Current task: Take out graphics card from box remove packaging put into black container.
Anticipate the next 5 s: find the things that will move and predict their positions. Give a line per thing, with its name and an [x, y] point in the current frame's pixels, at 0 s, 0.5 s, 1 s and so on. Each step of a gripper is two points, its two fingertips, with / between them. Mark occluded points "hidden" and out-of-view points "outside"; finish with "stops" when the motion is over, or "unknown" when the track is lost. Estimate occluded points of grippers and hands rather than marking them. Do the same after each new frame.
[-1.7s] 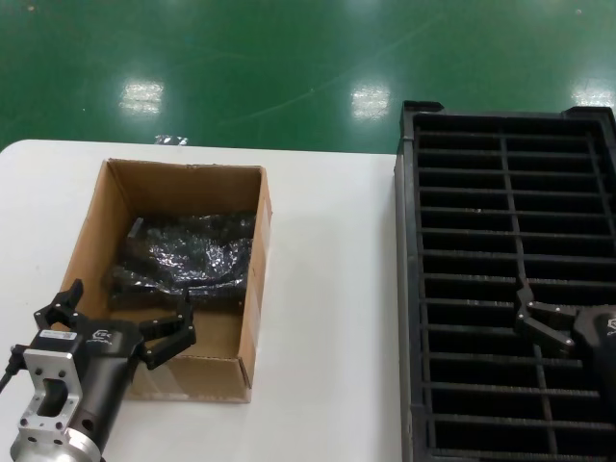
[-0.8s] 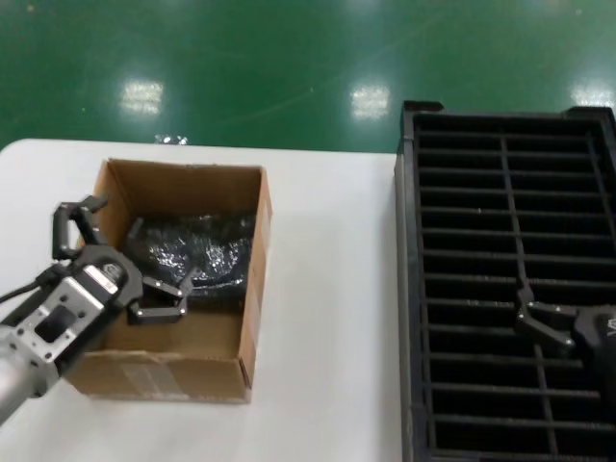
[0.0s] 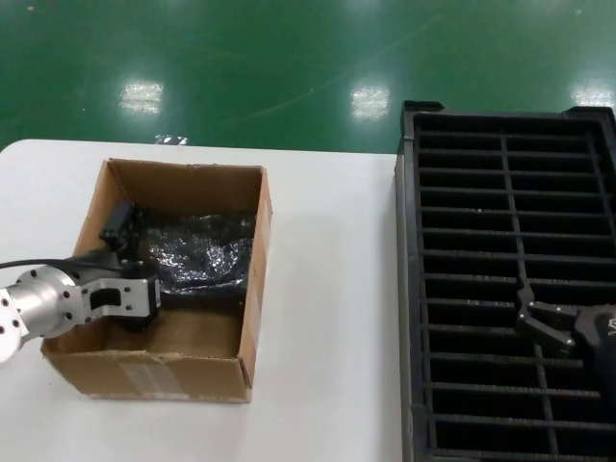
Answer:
translucent anti-static bag: [190, 254] [190, 255] [190, 257] [189, 256] [184, 254] [173, 221] [161, 180] [159, 156] [199, 199] [239, 242] [254, 260]
graphics card with metal bracket: [183, 256] [184, 257] [185, 258] [185, 258] [182, 258] [170, 227] [156, 188] [152, 165] [191, 205] [230, 245] [245, 262]
robot's left gripper: [156, 215]/[163, 298] [165, 202]/[172, 281] [177, 196]/[181, 265] [180, 217]/[182, 266] [184, 233]/[185, 254] [179, 223]/[179, 229] [136, 164]/[137, 169] [133, 139]/[134, 145] [223, 223]/[223, 228] [240, 236]/[240, 242] [240, 236]/[240, 242]
robot's right gripper: [515, 281]/outside [515, 281]/outside [515, 281]/outside [515, 281]/outside [515, 281]/outside [515, 281]/outside [515, 281]/outside [515, 281]/outside [515, 281]/outside [512, 279]/outside [413, 226]/[514, 199]

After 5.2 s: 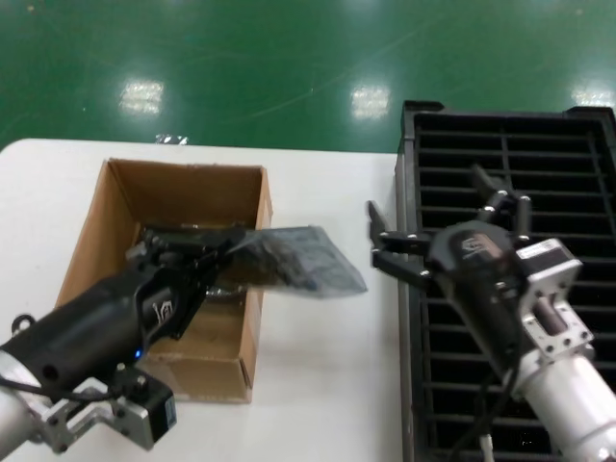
translucent anti-static bag: [253, 261] [253, 261] [253, 261] [252, 260] [242, 262] [236, 263] [238, 263] stops
robot's right gripper: [367, 211]/[464, 177] [364, 206]/[440, 173] [377, 235]/[411, 215] [341, 265]/[354, 254] [330, 293]/[334, 289] [313, 299]/[318, 294] [308, 323]/[313, 318] [313, 313]/[317, 308] [314, 296]/[317, 292] [293, 291]/[296, 286] [289, 288]/[292, 283]

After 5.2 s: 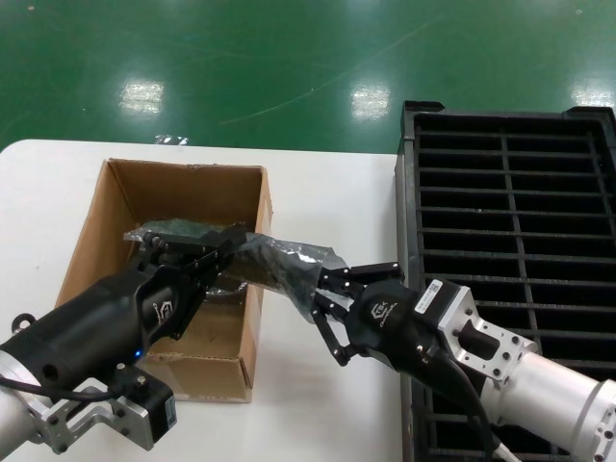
translucent anti-static bag: [242, 262] [242, 262] [243, 262] [239, 259] [239, 263] [236, 256] [234, 248] [233, 242] [239, 235] [245, 225] [245, 225]
graphics card with metal bracket: [239, 264] [239, 265] [239, 265] [238, 264] [237, 269] [241, 266] [246, 263] [263, 262] [345, 267] [464, 246] [470, 245]
robot's right gripper: [288, 289]/[294, 282] [278, 294]/[293, 274] [266, 286]/[282, 267] [260, 278]/[268, 268] [254, 288]/[264, 277] [243, 293]/[261, 275] [242, 277]/[256, 265] [280, 280]/[289, 270] [371, 309]/[379, 298] [500, 282]/[509, 271] [504, 279]/[514, 268]

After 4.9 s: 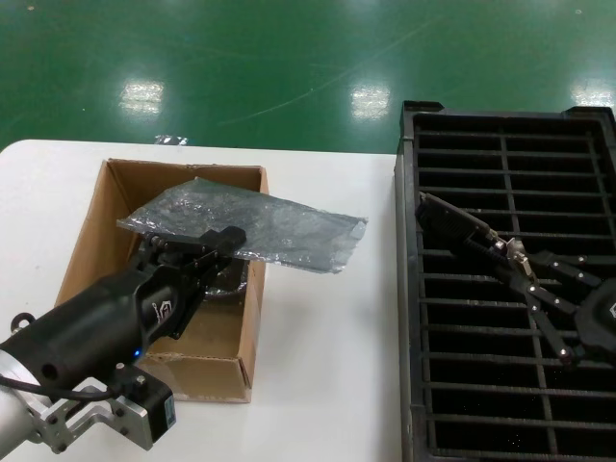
translucent anti-static bag: [245, 225] [245, 225] [245, 225] [245, 225] [245, 225] [245, 225] [245, 225] [245, 225] [245, 225] [252, 225] [308, 250]
graphics card with metal bracket: [472, 239] [466, 269] [501, 355] [520, 386] [518, 389] [522, 393] [513, 404] [500, 409] [504, 408] [510, 408] [510, 408]
robot's left gripper: [240, 236]/[240, 242] [240, 236]/[240, 242] [240, 236]/[240, 242] [240, 236]/[240, 242] [240, 236]/[240, 242] [240, 236]/[240, 242] [240, 236]/[240, 242] [240, 236]/[240, 242] [240, 236]/[240, 242] [240, 236]/[241, 242] [298, 244]/[300, 250]
robot's right gripper: [504, 279]/[514, 268] [501, 302]/[508, 289] [546, 368]/[548, 353] [562, 394]/[562, 379] [555, 399]/[554, 384] [559, 398]/[558, 384] [549, 411]/[547, 396] [538, 412]/[535, 395] [540, 421]/[534, 385] [547, 440]/[534, 363] [555, 455]/[536, 344]

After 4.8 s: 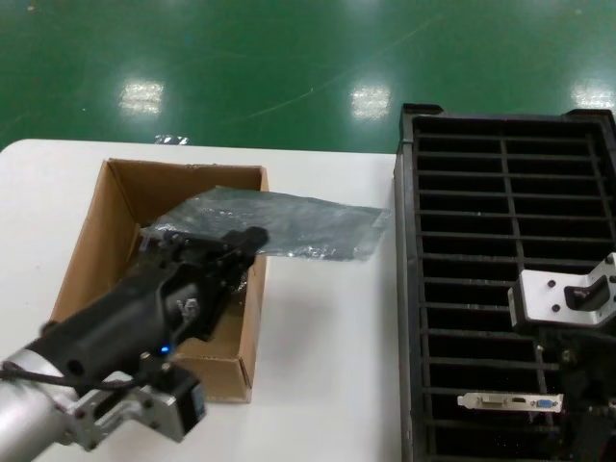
translucent anti-static bag: [269, 225] [366, 287] [325, 332] [332, 324] stops
robot's left gripper: [265, 237]/[266, 243] [332, 294]/[337, 299] [308, 331]/[314, 334] [299, 294]/[320, 305] [265, 186]/[309, 231] [238, 133]/[308, 214] [204, 156]/[297, 234] [172, 185]/[273, 245] [136, 220]/[240, 260] [100, 263]/[203, 282] [86, 282]/[189, 292]
robot's right gripper: [552, 450]/[535, 350] [556, 457]/[537, 341] [557, 458]/[537, 340] [557, 458]/[537, 340] [557, 458]/[537, 340] [474, 459]/[458, 341] [330, 432]/[336, 311] [263, 351]/[307, 240] [314, 262]/[393, 187] [451, 255]/[549, 227] [513, 283]/outside

